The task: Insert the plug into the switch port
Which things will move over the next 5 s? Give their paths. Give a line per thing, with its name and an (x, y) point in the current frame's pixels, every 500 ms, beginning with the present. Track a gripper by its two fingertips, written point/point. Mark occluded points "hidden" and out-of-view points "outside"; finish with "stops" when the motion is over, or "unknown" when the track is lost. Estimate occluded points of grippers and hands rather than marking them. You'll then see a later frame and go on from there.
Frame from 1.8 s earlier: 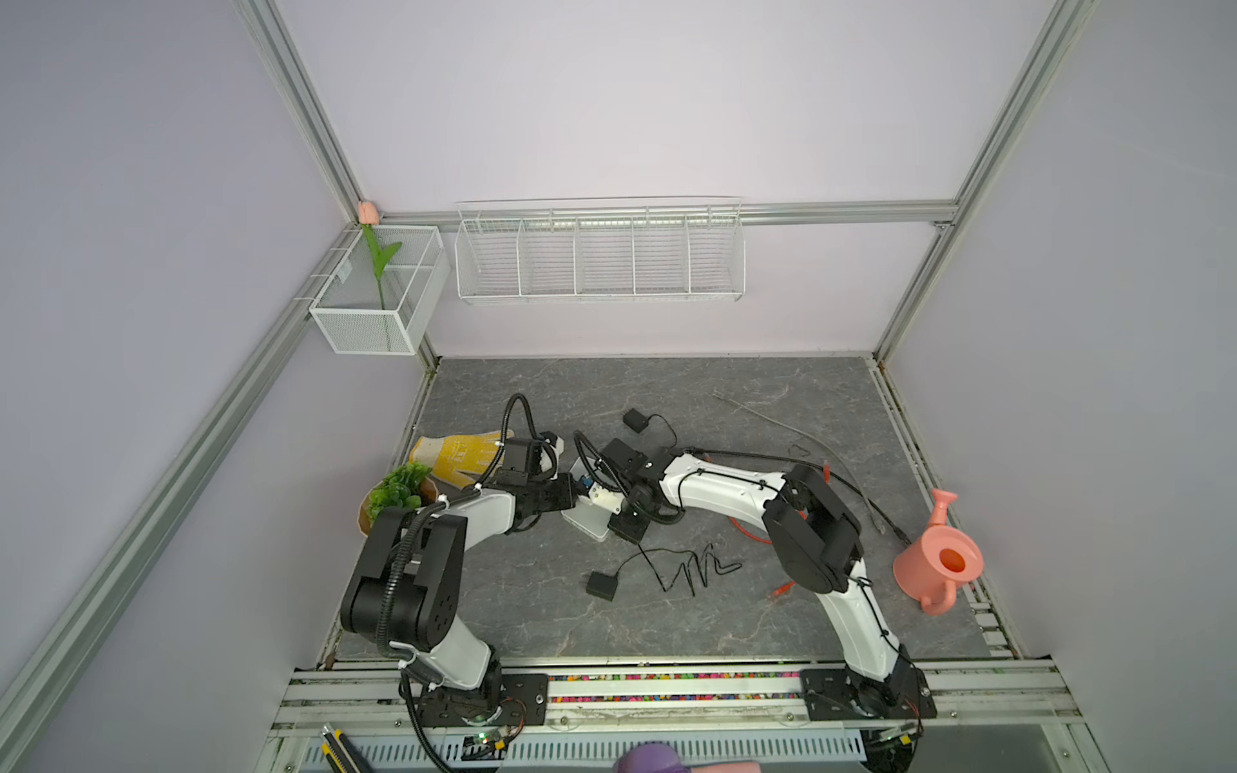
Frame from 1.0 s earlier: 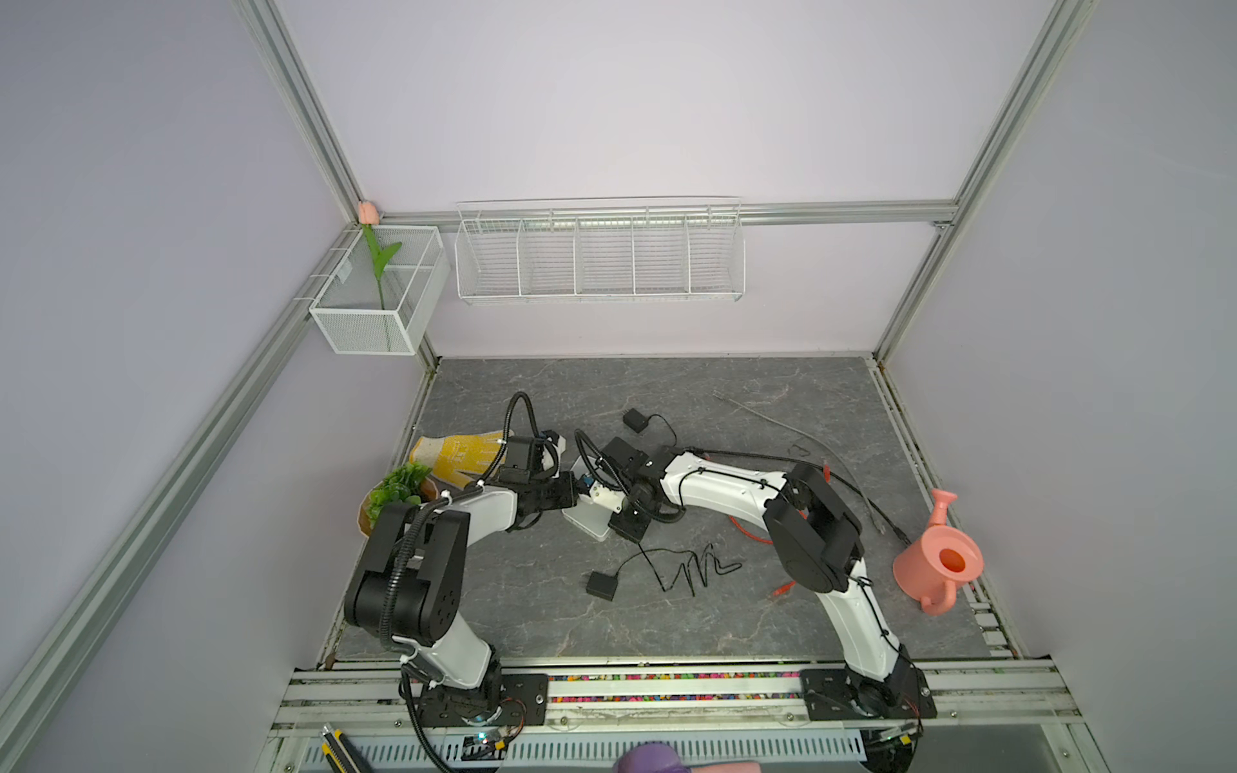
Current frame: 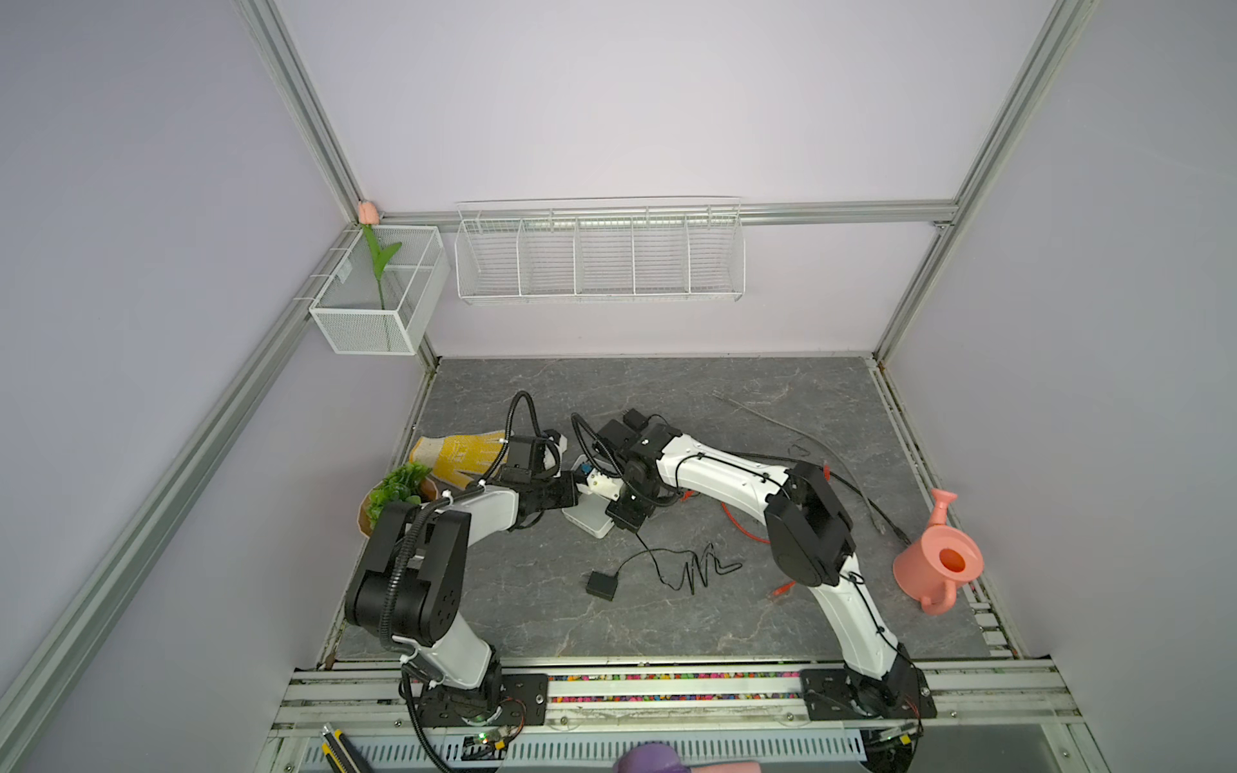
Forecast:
robot's left gripper: (580, 490)/(587, 490) (580, 491)/(587, 491) (580, 491)/(587, 490) (580, 491)/(587, 490) (573, 492)/(581, 491) (571, 496)/(579, 494) (570, 496)/(578, 495) (582, 479)/(593, 478) (608, 493)/(620, 494) (620, 465)/(631, 466) (562, 453)/(572, 450)
robot's right gripper: (619, 526)/(621, 524) (621, 533)/(622, 532) (621, 533)/(622, 531) (620, 534)/(623, 531) (614, 536)/(624, 519) (613, 524)/(627, 501) (616, 518)/(630, 494) (663, 483)/(677, 471) (675, 499)/(690, 485) (658, 513)/(673, 496) (622, 524)/(640, 502)

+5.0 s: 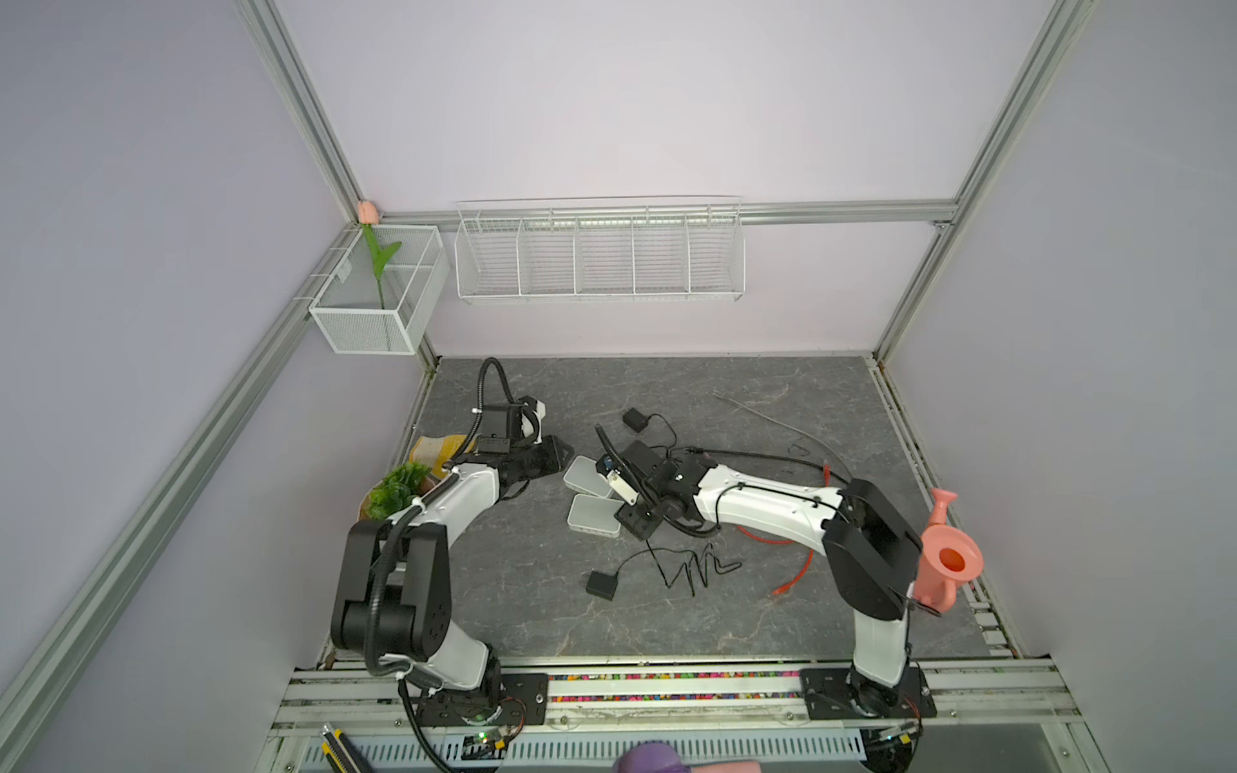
black power adapter with cable and plug: (657, 566) (655, 568) (648, 560) (646, 557) (646, 559) (646, 562) (646, 566) (646, 566) (644, 525) (642, 475) (634, 467)
robot's left gripper: (564, 456)/(574, 452) (558, 473)/(568, 469) (556, 474)/(566, 471) (558, 480)/(569, 476) (564, 489)/(575, 485) (540, 469)/(552, 464) (511, 461)/(524, 455) (501, 461)/(514, 454) (491, 434)/(504, 427) stops
robot's right gripper: (625, 523)/(643, 501) (608, 530)/(624, 505) (621, 499)/(636, 476) (621, 487)/(636, 464) (651, 520)/(668, 496) (624, 573)/(638, 542) (598, 596)/(614, 556) (603, 589)/(609, 574) (596, 441)/(606, 425) (579, 400)/(588, 385) (582, 440)/(591, 426)

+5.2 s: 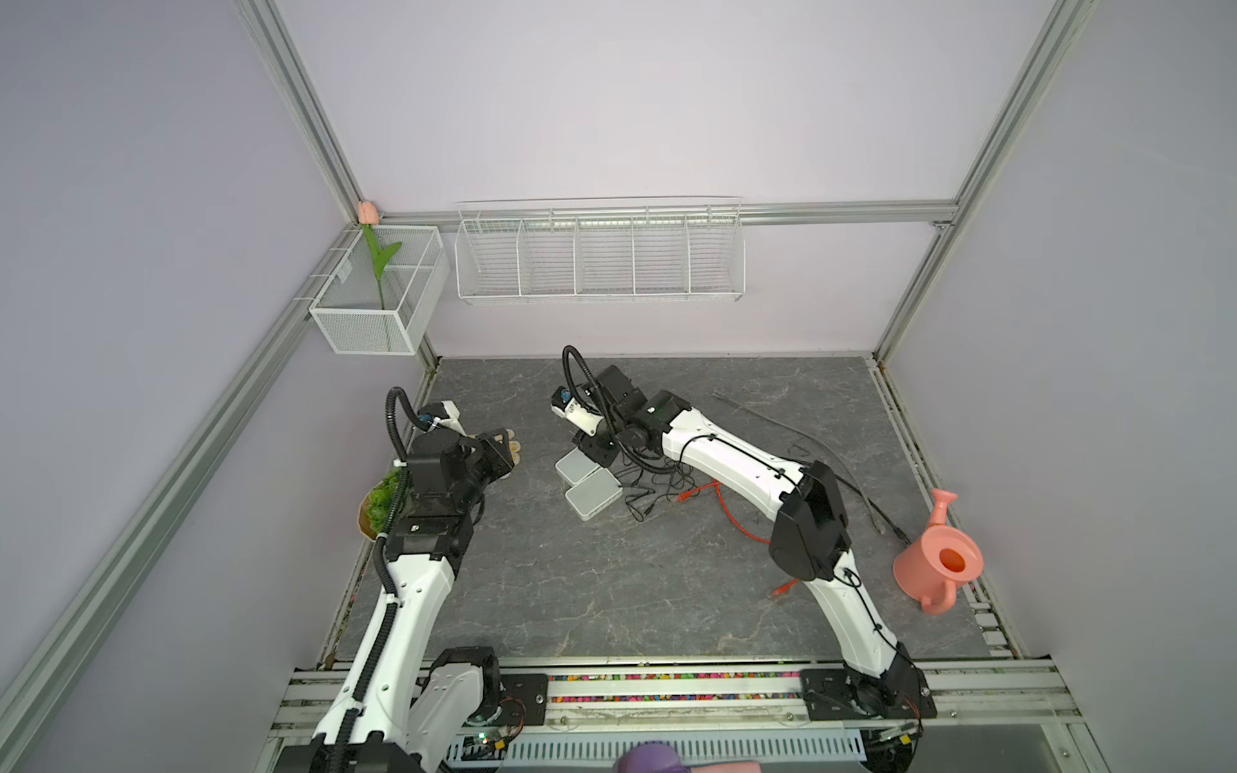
black power adapter with cable and plug: (630, 473) (636, 450) (677, 531) (717, 542) (717, 549) stops
robot's left gripper: (491, 439)/(504, 431) (494, 435)/(508, 427) (510, 438)/(524, 431) (524, 468)/(537, 461) (535, 475)/(547, 468) (562, 460)/(575, 455) (576, 466)/(589, 461) (577, 458)/(590, 454) (577, 457)/(591, 452) (598, 446)/(613, 444) (634, 460)/(649, 459)
robot's right gripper: (582, 446)/(591, 433) (562, 400)/(573, 386) (642, 497)/(650, 479) (688, 529)/(697, 515) (684, 539)/(698, 515) (661, 508)/(668, 495) (654, 524)/(659, 512) (652, 524)/(657, 513) (657, 524)/(662, 514) (672, 507)/(674, 504) (693, 474)/(694, 472)

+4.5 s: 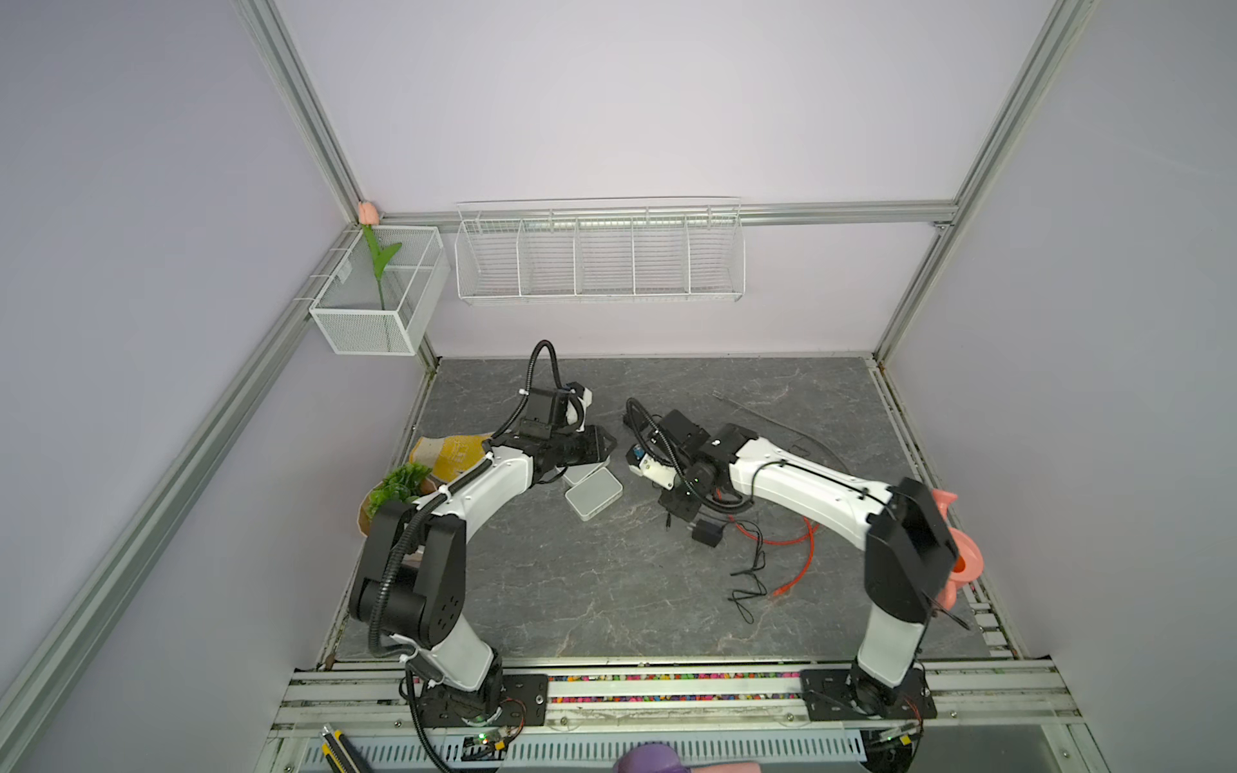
robot's left gripper: (602, 445)/(616, 443) (634, 462)/(649, 462) (630, 483)/(646, 484) (602, 509)/(619, 510) (546, 478)/(562, 474) (538, 484)/(553, 478) (573, 479)/(586, 475) stops
robot's right gripper: (674, 501)/(675, 498) (693, 474)/(695, 473) (691, 472)/(692, 471) (688, 473)/(690, 471) (669, 497)/(670, 495) (644, 514)/(645, 512) (638, 513)/(639, 511) (636, 532)/(637, 530) (620, 536)/(622, 534) stops

